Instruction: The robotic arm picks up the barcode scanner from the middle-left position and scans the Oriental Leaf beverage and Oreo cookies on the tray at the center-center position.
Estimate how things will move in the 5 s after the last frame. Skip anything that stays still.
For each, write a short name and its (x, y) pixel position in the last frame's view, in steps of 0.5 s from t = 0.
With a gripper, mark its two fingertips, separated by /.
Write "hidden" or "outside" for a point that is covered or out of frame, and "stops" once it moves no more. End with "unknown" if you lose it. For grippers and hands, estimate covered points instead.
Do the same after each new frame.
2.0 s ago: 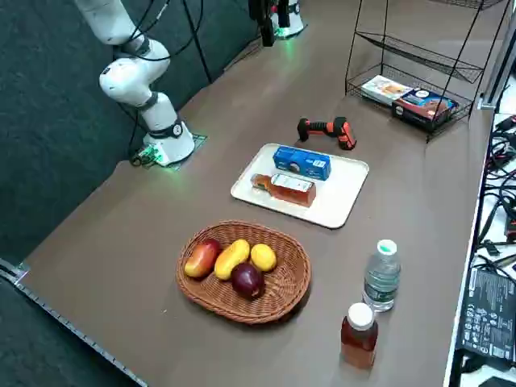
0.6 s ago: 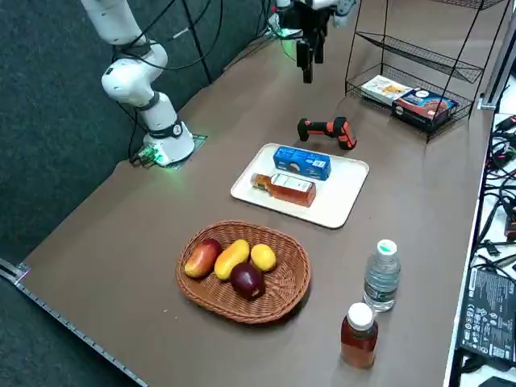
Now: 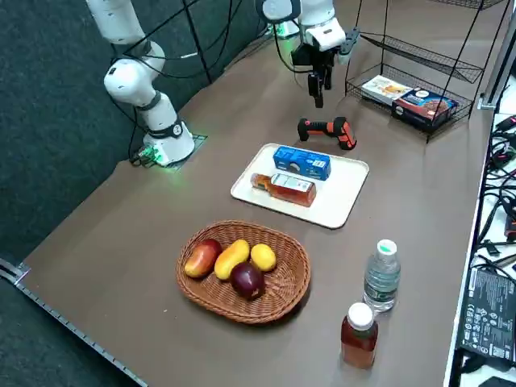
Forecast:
black and orange barcode scanner: (329, 131) (329, 131) (329, 131) (329, 131) (329, 131) (330, 127) (332, 121) (327, 119) (312, 124) (307, 130) (302, 137)
gripper: (319, 106)/(328, 88) (322, 115)/(330, 98) (322, 126)/(330, 109) (321, 131)/(329, 115) (320, 137)/(328, 121) (321, 139)/(326, 129) (327, 135)/(331, 127) (322, 123)/(328, 115) (303, 134)/(308, 126) (297, 140)/(302, 131) (294, 146)/(299, 137)

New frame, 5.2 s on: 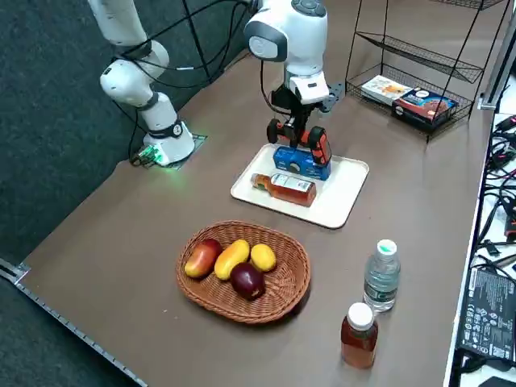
black and orange barcode scanner: (301, 139) (296, 145) (290, 151) (289, 154) (289, 157) (289, 160) (305, 147) (322, 133) (333, 124) (335, 127) (335, 128)
gripper: (294, 146)/(299, 137) (295, 144)/(300, 136) (284, 156)/(290, 147) (279, 164)/(285, 154) (277, 170)/(283, 160) (282, 167)/(287, 157) (309, 134)/(313, 126) (323, 125)/(327, 117) (328, 130)/(332, 123) (328, 134)/(332, 127) (328, 135)/(333, 126)

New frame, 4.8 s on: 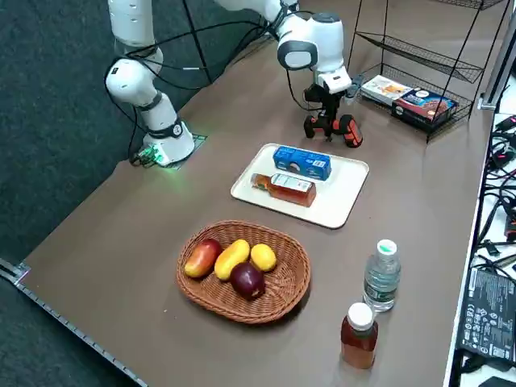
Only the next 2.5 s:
gripper: (328, 135)/(332, 128) (327, 135)/(333, 122) (326, 119)/(337, 103) (316, 92)/(328, 75) (294, 58)/(307, 40) (287, 52)/(304, 33)

